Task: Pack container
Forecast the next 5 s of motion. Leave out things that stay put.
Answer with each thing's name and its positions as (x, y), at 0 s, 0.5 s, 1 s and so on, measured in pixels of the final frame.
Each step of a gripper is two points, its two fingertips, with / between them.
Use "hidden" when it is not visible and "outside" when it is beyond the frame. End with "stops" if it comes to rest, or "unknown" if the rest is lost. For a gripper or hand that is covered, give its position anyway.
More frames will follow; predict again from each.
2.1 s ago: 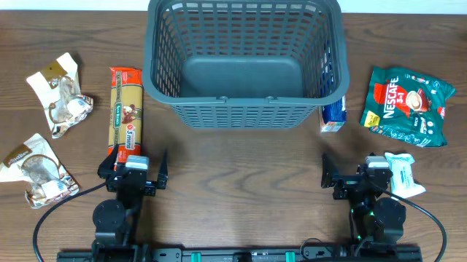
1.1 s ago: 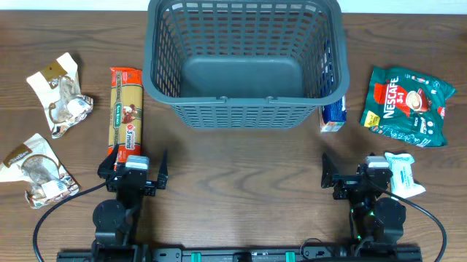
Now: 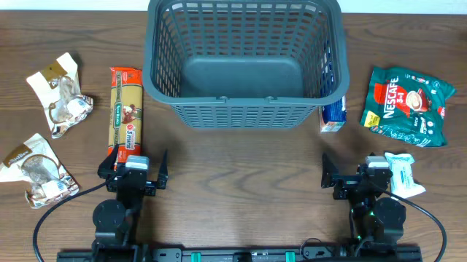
robot's right gripper: (328, 154)/(366, 154) (328, 154)/(366, 154) (335, 149)/(374, 151) (372, 135)/(418, 147) (422, 88)/outside (429, 84)/outside (405, 90)/(440, 102) (359, 97)/(386, 100) (340, 88)/(368, 89) (337, 86)/(366, 89) (328, 109)/(354, 114)

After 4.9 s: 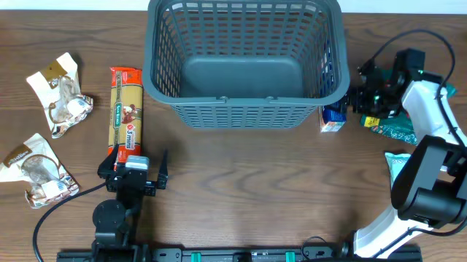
long blue tissue pack: (333, 84) (333, 84) (333, 84) (333, 84) (333, 84) (333, 84) (333, 84) (335, 84) (337, 84) (345, 78) (378, 43)
robot's right gripper: (329, 105)/(356, 109) (326, 113)/(352, 117) (326, 106)/(352, 111) (318, 100)/(344, 103) (315, 101)/(342, 103) (323, 104)/(352, 106) (326, 103)/(354, 107) (330, 114)/(340, 115) (334, 113)/(337, 114) (339, 109)/(343, 109) (371, 69)/(376, 70)

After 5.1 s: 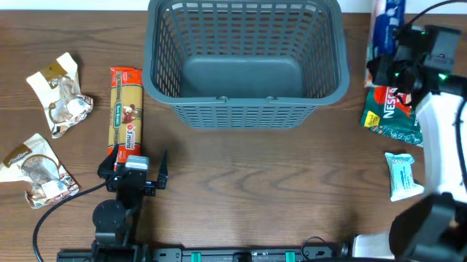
long blue tissue pack: (385, 36) (422, 17) (378, 23) (286, 33) (265, 37) (266, 26) (252, 50) (249, 66) (244, 76) (246, 82) (247, 85)
robot's right gripper: (377, 64)/(381, 65) (409, 46)/(416, 46) (361, 53)/(367, 51) (293, 69)/(297, 65) (287, 70)/(291, 66) (291, 54)/(295, 49) (284, 69)/(286, 64) (282, 83)/(283, 79) (277, 91)/(278, 87) (273, 101)/(279, 76) (268, 86)/(279, 59)

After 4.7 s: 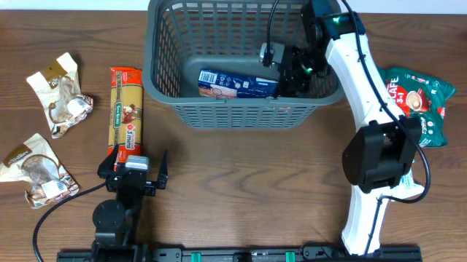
robot's right gripper: (271, 99)/(278, 72) (268, 57)/(284, 27) outside (444, 50)/outside outside (431, 122)/outside (395, 142)/(437, 164) (426, 139)/(454, 166) (426, 140)/(448, 166) (455, 127)/outside (429, 125)/(459, 145)

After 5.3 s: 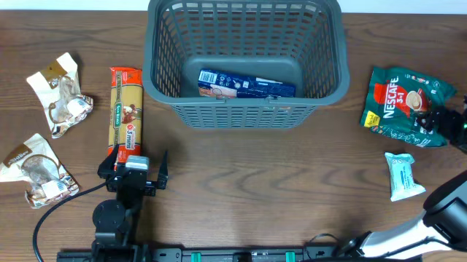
green Nescafe bag: (407, 106) (407, 106) (407, 106) (407, 106) (407, 106) (407, 106) (406, 105) (404, 101) (402, 98) (400, 97) (404, 86)
robot's right gripper: (423, 122)/(452, 139) (444, 124)/outside (441, 126)/(462, 145) (434, 126)/(453, 141) (432, 125)/(452, 137) (432, 124)/(446, 141) (429, 119)/(439, 137) (409, 114)/(416, 125) (409, 122)/(409, 122) (407, 120)/(407, 120) (423, 91)/(423, 91)

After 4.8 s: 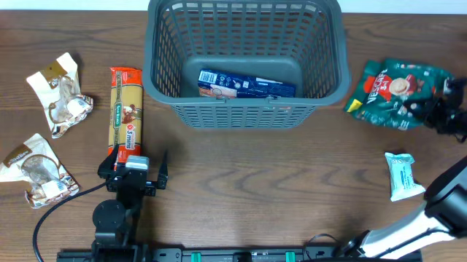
green Nescafe bag: (398, 93) (412, 76) (411, 55) (408, 41) (393, 56) (374, 127) (373, 138) stops
small pale blue packet: (403, 176) (403, 176) (403, 176) (403, 176) (403, 176) (417, 191) (423, 192) hidden hidden (423, 191) (423, 191)
robot's right gripper: (411, 102)/(411, 102) (423, 77)/(423, 77) (453, 37)/(453, 37) outside outside (398, 5)/(398, 5) (410, 35)/(465, 37) (402, 60)/(444, 71) (376, 79)/(410, 89) (374, 81)/(410, 87) (371, 117)/(406, 129)

